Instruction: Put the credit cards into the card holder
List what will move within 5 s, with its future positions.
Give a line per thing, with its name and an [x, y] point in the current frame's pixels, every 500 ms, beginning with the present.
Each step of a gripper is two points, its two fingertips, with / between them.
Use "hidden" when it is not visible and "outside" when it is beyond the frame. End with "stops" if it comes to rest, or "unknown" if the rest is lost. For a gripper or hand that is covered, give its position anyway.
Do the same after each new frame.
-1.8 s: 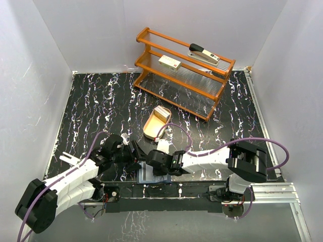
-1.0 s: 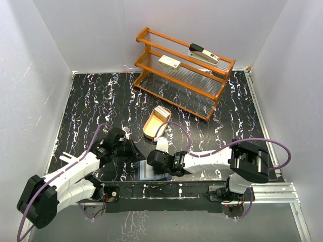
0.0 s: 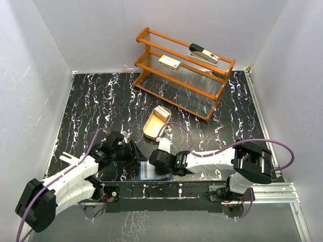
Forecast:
blue card holder: [156, 170] [156, 170] [156, 170] [156, 170] [156, 170] [156, 170] [155, 170] [154, 170] [148, 165] [145, 163] [145, 163]
silver credit card: [149, 170] [149, 170] [149, 170] [149, 170] [149, 170] [149, 170] [150, 169] [150, 169] [148, 162] [149, 160] [151, 162]
robot's left gripper: [140, 164]/[147, 159] [140, 166]/[147, 160] [140, 166]/[147, 161] [140, 166]/[147, 160] [141, 165]/[149, 160] [142, 166]/[149, 160] [145, 164]/[148, 161] [146, 163]/[147, 163] [143, 156]/[144, 155] [141, 156]/[143, 156] [148, 157]/[154, 155]
robot's right gripper: [156, 169]/[157, 169] [155, 170]/[156, 169] [153, 168]/[155, 168] [154, 170]/[155, 169] [154, 170]/[155, 169] [154, 170]/[155, 169] [153, 170]/[154, 169] [153, 169]/[155, 169] [155, 161]/[160, 161] [161, 157]/[167, 156] [162, 155]/[169, 155]

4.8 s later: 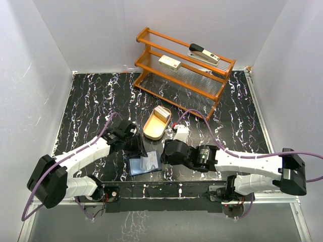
blue card holder: [145, 163] [145, 163] [145, 163] [146, 163] [152, 162] stops
silver credit card: [151, 161] [152, 162] [152, 161] [152, 161] [159, 160] stops
orange credit card: [160, 115] [160, 115] hidden hidden hidden hidden hidden hidden hidden [158, 118] [158, 137]
robot's left gripper: [142, 157]/[147, 156] [149, 157]/[155, 155] [132, 158]/[141, 153] [126, 164]/[136, 159] [136, 161]/[145, 157] [134, 159]/[143, 155] [133, 160]/[142, 156] [133, 160]/[142, 156] [133, 160]/[142, 156] [134, 161]/[141, 157] [137, 163]/[138, 162]
robot's right gripper: [162, 156]/[169, 155] [162, 154]/[169, 154] [161, 143]/[169, 141] [159, 122]/[168, 118] [159, 118]/[166, 112] [160, 118]/[167, 112] [162, 113]/[166, 109] [163, 111]/[164, 110] [161, 111]/[162, 111] [160, 113]/[161, 113] [161, 141]/[162, 141]

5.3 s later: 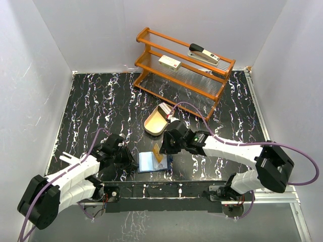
orange credit card: [157, 153] [158, 156] [158, 157] [159, 158] [159, 159] [158, 159] [156, 159] [153, 160] [151, 161] [150, 161] [149, 161]
robot's right gripper: [160, 152]/[161, 152] [159, 155]/[160, 155] [161, 156]/[162, 156] [162, 157]/[163, 157] [162, 159]/[163, 159] [161, 160]/[163, 160] [160, 160]/[162, 160] [155, 160]/[158, 160] [154, 159]/[160, 158] [149, 160]/[155, 160] [149, 161]/[155, 160]

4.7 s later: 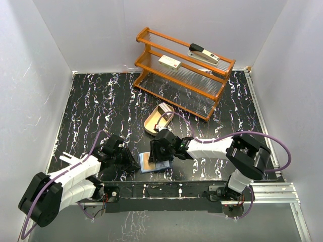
robot's left gripper: [138, 167]/[139, 167] [138, 167]/[139, 167] [138, 167]/[139, 166] [132, 161]/[138, 157] [126, 154]/[141, 147] stops
robot's right gripper: [149, 161]/[155, 160] [148, 161]/[154, 160] [143, 161]/[148, 159] [146, 148]/[153, 145] [156, 118]/[164, 116] [158, 112]/[167, 108] [160, 111]/[170, 105] [163, 110]/[171, 105] [165, 109]/[170, 106] [165, 108]/[168, 105] [166, 107]/[167, 106]

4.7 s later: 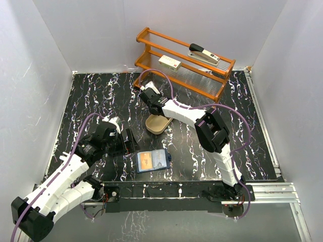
black credit card: hidden hidden hidden [157, 123] [152, 131] [149, 137] [147, 146] [147, 154] [148, 159] [148, 160] [149, 162]
robot's left gripper: [124, 152]/[140, 148] [125, 153]/[141, 148] [130, 152]/[144, 146] [141, 143]/[148, 136] [147, 131]/[149, 128] [147, 130]/[147, 129] [144, 141]/[145, 140] [144, 152]/[145, 152] [146, 157]/[147, 156] stops
robot's right gripper: [165, 107]/[168, 105] [164, 108]/[165, 107] [161, 110]/[162, 109] [158, 122]/[159, 122] [155, 127]/[156, 127] [156, 129]/[158, 130] [165, 138]/[171, 139] [164, 154]/[174, 153] [165, 156]/[173, 154] [164, 157]/[172, 156] [165, 159]/[172, 157]

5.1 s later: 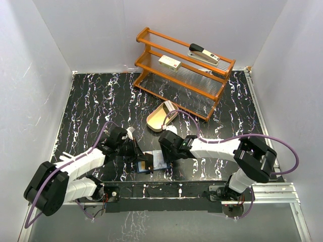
blue card holder: [153, 161] [153, 161] [153, 161] [153, 161] [153, 161] [151, 160] [149, 160] [148, 160] stops
silver credit card: [159, 159] [159, 159] [159, 159] [159, 159] [159, 159] [158, 159] [156, 159] [155, 159] stops
orange credit card: [146, 161] [146, 161] [146, 161] [146, 161] [146, 161] [144, 160] [142, 160] [141, 160] stops
robot's left gripper: [147, 159]/[147, 159] [147, 160]/[148, 159] [145, 160]/[146, 160] [145, 160]/[146, 159] [146, 158]/[147, 158] [147, 156]/[148, 156] [143, 157]/[150, 153] [140, 157]/[149, 153] [137, 155]/[146, 151] [138, 158]/[147, 153] [142, 157]/[150, 152]
robot's right gripper: [165, 159]/[172, 157] [165, 159]/[172, 157] [165, 159]/[172, 157] [165, 159]/[172, 157] [165, 159]/[171, 157] [164, 159]/[169, 158] [166, 161]/[171, 160] [164, 161]/[170, 159] [160, 158]/[167, 157] [161, 158]/[164, 157] [162, 159]/[164, 158]

